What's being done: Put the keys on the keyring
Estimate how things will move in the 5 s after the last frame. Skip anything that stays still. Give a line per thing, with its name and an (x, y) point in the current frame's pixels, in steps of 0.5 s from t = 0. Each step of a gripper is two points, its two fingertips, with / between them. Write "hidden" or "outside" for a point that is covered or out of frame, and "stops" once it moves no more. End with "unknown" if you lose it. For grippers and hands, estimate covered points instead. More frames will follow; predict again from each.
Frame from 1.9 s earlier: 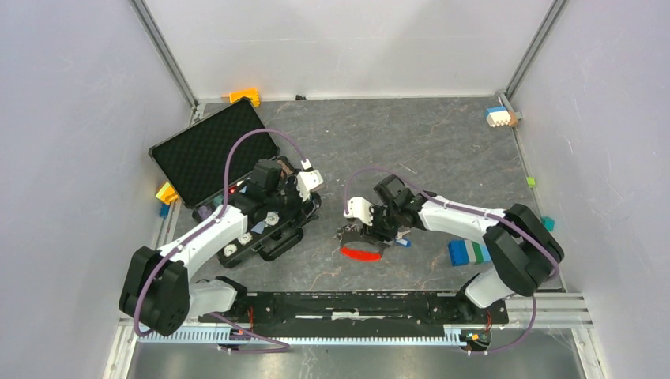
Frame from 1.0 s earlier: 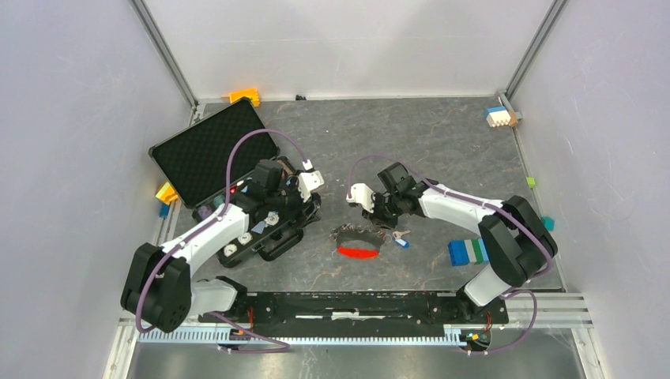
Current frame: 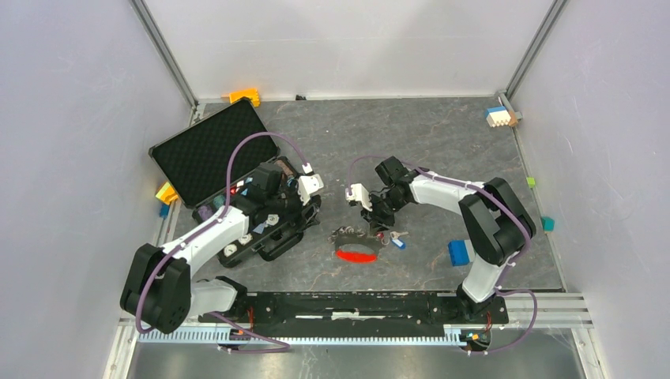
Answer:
robot's right gripper: (370, 232)/(370, 228) (371, 224)/(371, 224) (384, 243)/(382, 231) (383, 242)/(381, 232) (380, 238)/(379, 233) (379, 236)/(379, 234) (376, 228)/(376, 228) (379, 232)/(377, 221) (378, 238)/(375, 227) (376, 231)/(376, 230) (374, 216)/(374, 216)

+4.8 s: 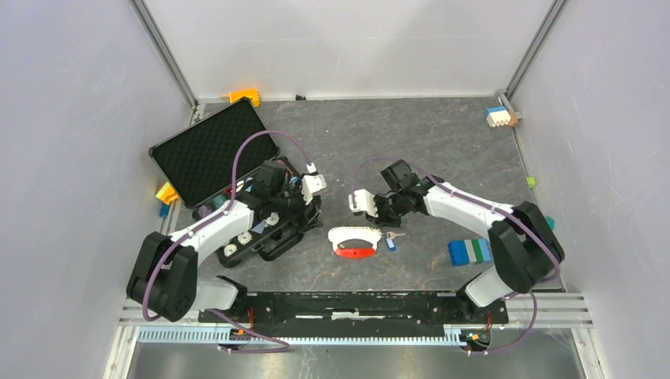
metal keyring holder with red handle: (355, 242) (354, 230) (355, 225) (355, 225) (346, 233) (339, 242) (338, 248) stops
key with blue tag: (392, 242) (385, 234) hidden (379, 227) hidden hidden (350, 269) stops
robot's left gripper: (316, 204)/(323, 223) (338, 188)/(341, 211) (356, 206)/(353, 229) (361, 222)/(361, 222) (348, 232)/(348, 232) (338, 240)/(338, 240) (336, 246)/(336, 246) stops
robot's right gripper: (375, 225)/(375, 225) (373, 214)/(373, 214) (373, 213)/(373, 213) (373, 216)/(373, 216) (375, 230)/(374, 208) (369, 243)/(365, 225) (358, 261)/(350, 243) (351, 265)/(344, 252) (351, 265)/(347, 259) (352, 256)/(350, 250) (359, 235)/(359, 234)

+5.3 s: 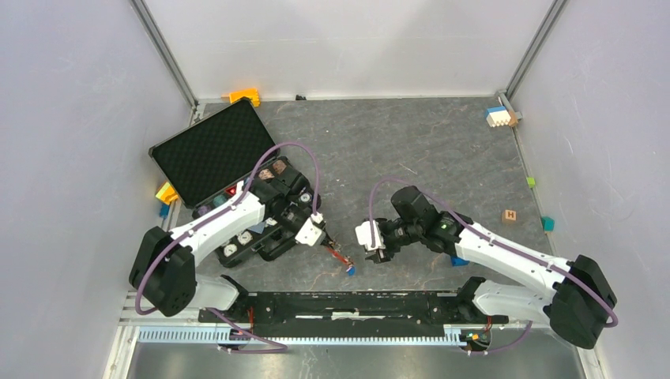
metal keyring holder with red handle: (338, 252) (340, 251) (341, 250) (341, 250) (340, 252) (339, 253) (338, 253) (342, 241) (348, 228) (357, 221) (359, 220)
key with blue tag: (351, 269) (353, 269) (351, 266) (351, 266) (351, 269) (352, 272) (348, 269) (357, 256) hidden (370, 226) hidden
key with black tag: hidden hidden hidden hidden hidden hidden hidden hidden (326, 235) (335, 235) (342, 236)
robot's left gripper: (335, 248)/(335, 248) (338, 247)/(338, 247) (337, 242)/(337, 242) (335, 243)/(335, 243) (335, 247)/(335, 247) (334, 249)/(334, 249) (333, 248)/(333, 248) (342, 234)/(341, 237) (347, 207)/(335, 231) (328, 187)/(325, 216) (336, 195)/(332, 224)
robot's right gripper: (365, 258)/(359, 238) (355, 260)/(349, 239) (354, 261)/(348, 240) (353, 269)/(344, 248) (352, 271)/(346, 260) (352, 265)/(351, 263) (353, 247)/(353, 247) (360, 231)/(360, 230) (368, 218)/(368, 218) (362, 205)/(362, 204) (360, 205)/(360, 205)

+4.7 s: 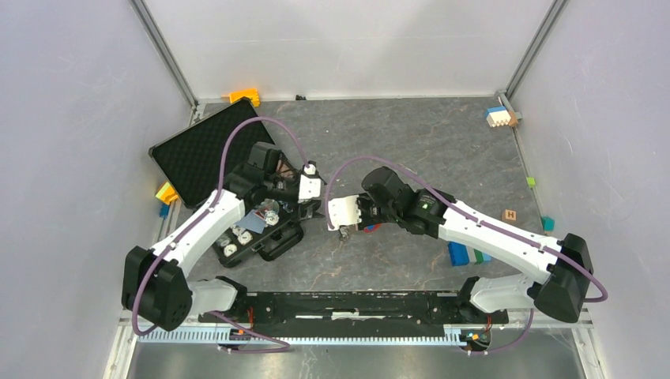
key with blue tag: (370, 226) hidden hidden hidden hidden (362, 239) (356, 236) (354, 230) (357, 224) (356, 222) (355, 218)
key with black tag: (343, 235) (341, 237) (338, 239) (341, 231) (331, 238) (337, 242) (342, 234) (332, 231) (330, 232) (328, 226) (327, 224)
robot's left gripper: (327, 186)/(325, 215) (349, 199)/(343, 228) (359, 206)/(357, 224) (357, 218)/(357, 218) (349, 228)/(349, 228) (351, 214)/(348, 228) (349, 202)/(348, 219) (344, 206)/(345, 222) (346, 208)/(348, 221) (339, 192)/(344, 213) (340, 199)/(344, 216)
robot's right gripper: (362, 204)/(362, 204) (360, 206)/(360, 206) (359, 204)/(359, 204) (360, 205)/(360, 205) (363, 211)/(363, 211) (359, 215)/(359, 214) (356, 212)/(356, 212) (352, 207)/(352, 206) (350, 203)/(351, 203) (350, 200)/(350, 200) (348, 195)/(348, 195)

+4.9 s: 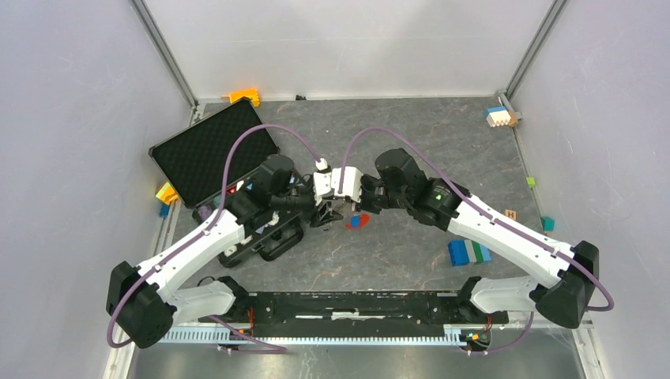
metal keyring holder with red handle: (356, 211) (357, 207) (358, 202) (361, 198) (360, 196) (357, 196) (365, 197) stops
key with blue tag: (355, 219) (355, 213) (355, 207) (358, 204) (355, 202) (351, 200) (364, 202) (361, 201) stops
key with black tag: (327, 225) (331, 218) (329, 212) hidden hidden hidden (347, 199) (348, 198) (349, 198) (348, 196) hidden
robot's left gripper: (340, 199)/(343, 216) (339, 193)/(344, 211) (330, 192)/(334, 214) (337, 168)/(345, 187) (337, 167)/(345, 184) (349, 176)/(353, 190) (353, 177)/(355, 186) (357, 179)/(359, 187) (358, 178)/(359, 183) stops
robot's right gripper: (348, 196)/(348, 196) (347, 190)/(348, 190) (348, 184)/(348, 184) (357, 179)/(357, 179) (361, 175)/(361, 174) stops

